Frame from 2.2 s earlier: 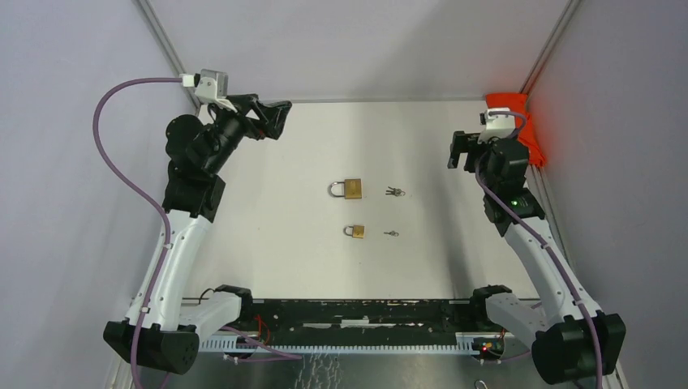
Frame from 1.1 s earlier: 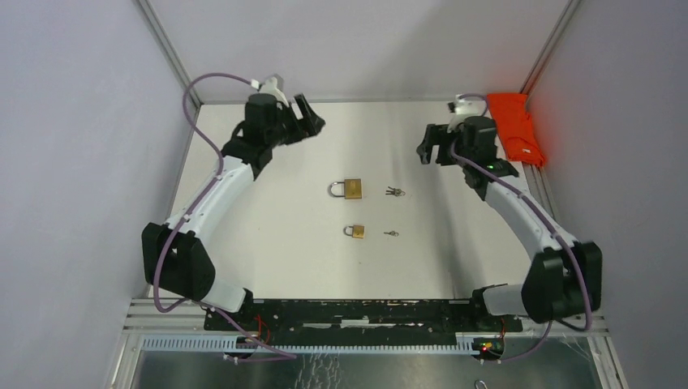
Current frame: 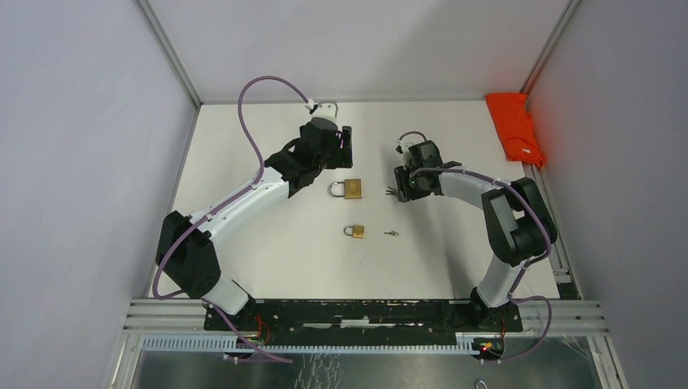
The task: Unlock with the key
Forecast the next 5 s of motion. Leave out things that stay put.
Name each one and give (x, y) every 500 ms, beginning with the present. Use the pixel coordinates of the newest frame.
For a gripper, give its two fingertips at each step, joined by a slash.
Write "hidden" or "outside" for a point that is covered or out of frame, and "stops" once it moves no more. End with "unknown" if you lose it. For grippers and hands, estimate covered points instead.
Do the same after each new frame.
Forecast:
robot's right gripper: (401, 198)/(411, 195) (400, 192)/(410, 189) (396, 193)/(405, 191) (395, 194)/(401, 193) (396, 186)/(403, 185) (396, 189)/(403, 187) (395, 192)/(401, 190) (394, 188)/(402, 186) (395, 187)/(398, 185) (396, 187)/(396, 187) (396, 179)/(396, 179)

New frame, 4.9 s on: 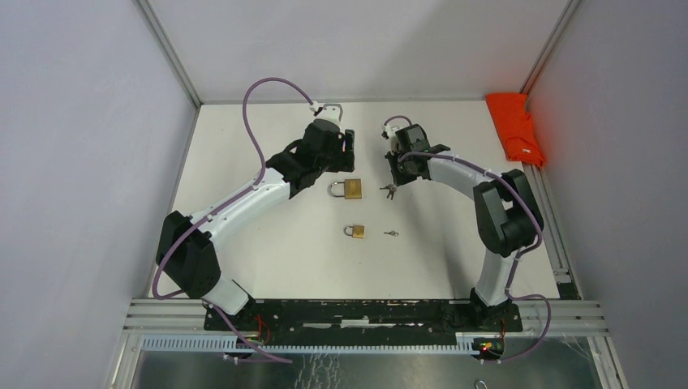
robot's left gripper: (329, 155)/(352, 157) (332, 155)/(355, 157) (333, 156)/(356, 159) (333, 157)/(356, 159) (333, 157)/(356, 159) (337, 160)/(359, 163) (356, 170)/(370, 173) stops

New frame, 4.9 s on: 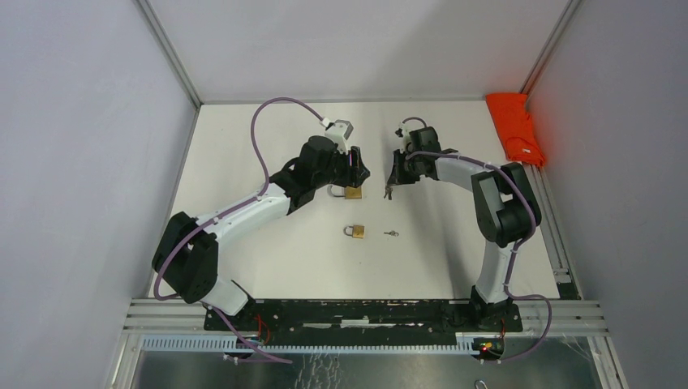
bunch of keys on a ring: (389, 190) (391, 170) (398, 168) (401, 168) (400, 171) (394, 175) (385, 179) stops
robot's left gripper: (354, 169)/(368, 173) (363, 173)/(377, 179) (379, 162)/(388, 177) (389, 161)/(394, 179) (390, 166)/(389, 184) (391, 170)/(383, 189) (390, 186)/(380, 203) (385, 193)/(379, 200) (376, 177)/(372, 182) (358, 131)/(356, 134) (353, 46)/(358, 52)
robot's right gripper: (390, 182)/(390, 182) (396, 162)/(396, 162) (405, 157)/(405, 157) (406, 160)/(406, 160) (405, 164)/(405, 164) (393, 172)/(393, 172) (384, 173)/(384, 173) (385, 173)/(385, 173) stops

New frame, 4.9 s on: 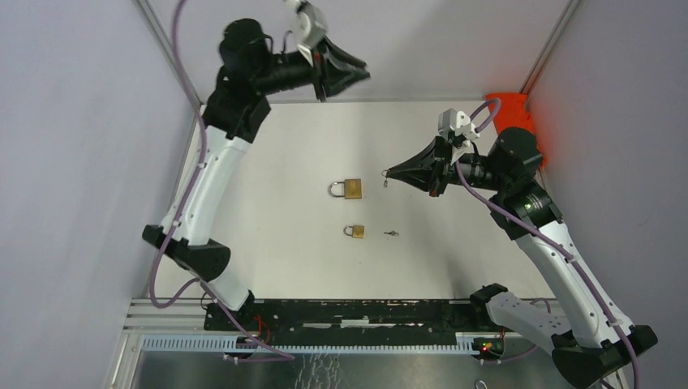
bunch of keys on a ring: (385, 178) (386, 179) (384, 178) (376, 186) (369, 192) (364, 192) (358, 191) (359, 191) (362, 182) (368, 158) (379, 150)
robot's left gripper: (367, 65)/(369, 72) (312, 75)/(312, 75) (361, 153)/(361, 153) (361, 181)/(360, 183) (358, 182)/(350, 197) (364, 191)/(354, 206) (360, 201)/(360, 201) (362, 198)/(362, 198) (363, 198)/(363, 198) (370, 167)/(370, 167) (379, 147)/(379, 147)
robot's right gripper: (389, 171)/(389, 171) (390, 171)/(390, 171) (388, 171)/(388, 171) (382, 180)/(382, 180) (369, 188)/(369, 188) (357, 185)/(357, 185) (355, 186)/(355, 186) (361, 184)/(361, 184) (365, 184)/(365, 184) (365, 197)/(367, 180) (375, 181)/(380, 167)

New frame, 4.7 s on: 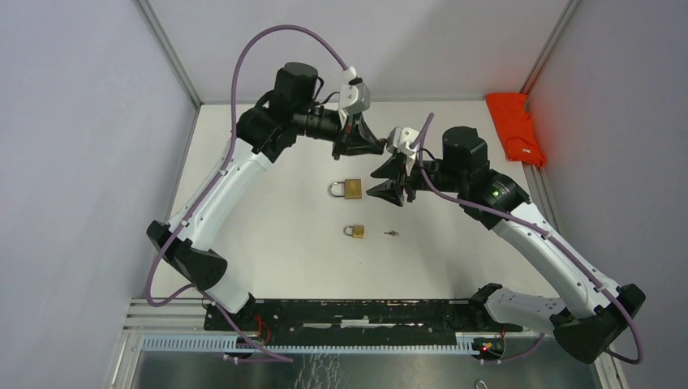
bunch of keys on a ring: (384, 143) (375, 155) (366, 168) (362, 174) stops
robot's left gripper: (383, 150)/(383, 150) (371, 167)/(371, 167) (366, 179)/(366, 179) stops
robot's right gripper: (368, 190)/(371, 175) (377, 172)/(383, 160) (366, 166)/(370, 156) (362, 166)/(362, 166) (362, 169)/(362, 169) (364, 169)/(364, 169) (366, 168)/(366, 168) (367, 168)/(367, 168) (368, 167)/(368, 167) (366, 171)/(370, 161) (360, 172)/(361, 170)

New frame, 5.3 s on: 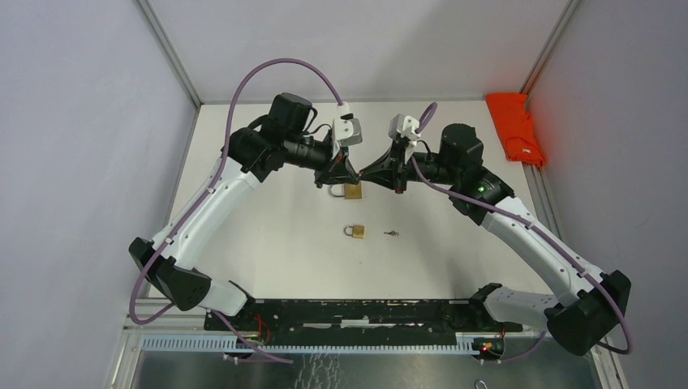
bunch of keys on a ring: (359, 177) (361, 176) (362, 174) (369, 173) (372, 172) (373, 172) (374, 171) (373, 169) (371, 172) (371, 175) (372, 168)
robot's left gripper: (360, 182)/(360, 182) (364, 179)/(364, 186) (366, 176)/(366, 185) (373, 177)/(372, 185) (371, 174)/(371, 185) (369, 176)/(369, 181) (371, 177)/(371, 177) (366, 172)/(366, 172) (364, 168)/(364, 168) (366, 173)/(366, 176) (365, 171)/(366, 181)
robot's right gripper: (359, 175)/(359, 175) (362, 174)/(362, 174) (365, 172)/(365, 172) (370, 172)/(370, 172) (377, 169)/(377, 169) (379, 169)/(379, 169) (378, 168)/(378, 168) (378, 165)/(378, 165) (375, 174)/(375, 174) (376, 170)/(376, 170) (377, 168)/(377, 168)

